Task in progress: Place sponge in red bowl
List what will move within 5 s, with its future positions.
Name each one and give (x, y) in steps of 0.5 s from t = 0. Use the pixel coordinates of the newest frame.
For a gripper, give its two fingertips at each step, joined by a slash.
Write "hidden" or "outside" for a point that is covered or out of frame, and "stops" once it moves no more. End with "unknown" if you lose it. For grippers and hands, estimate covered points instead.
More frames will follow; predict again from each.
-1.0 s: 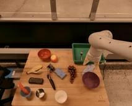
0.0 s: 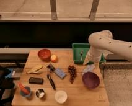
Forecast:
blue sponge: (60, 73) (60, 73) (60, 73) (60, 73) (60, 73) (60, 73) (60, 73) (60, 73) (60, 73) (62, 73) (65, 74)
robot's right gripper: (85, 64)/(98, 69) (85, 64)/(98, 68) (81, 61)/(94, 64) (67, 62)/(79, 61) (63, 69)/(74, 64) (61, 69)/(70, 64) (58, 70)/(68, 65) (58, 71)/(67, 66) (57, 72)/(66, 67) (57, 74)/(64, 70) (64, 72)/(65, 72)

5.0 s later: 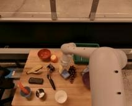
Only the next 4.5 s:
blue sponge: (65, 74) (67, 68) (66, 56) (59, 50) (55, 48) (53, 48) (47, 50) (43, 51) (42, 51) (45, 51)
robot's right gripper: (64, 72)/(65, 72) (67, 66)/(68, 66) (66, 55)/(67, 55) (58, 47)/(59, 47) (55, 46)/(55, 45) (54, 46)/(55, 46) (47, 48)/(47, 48) (43, 49)/(43, 48) (39, 50)/(44, 47) (40, 50)/(49, 46)

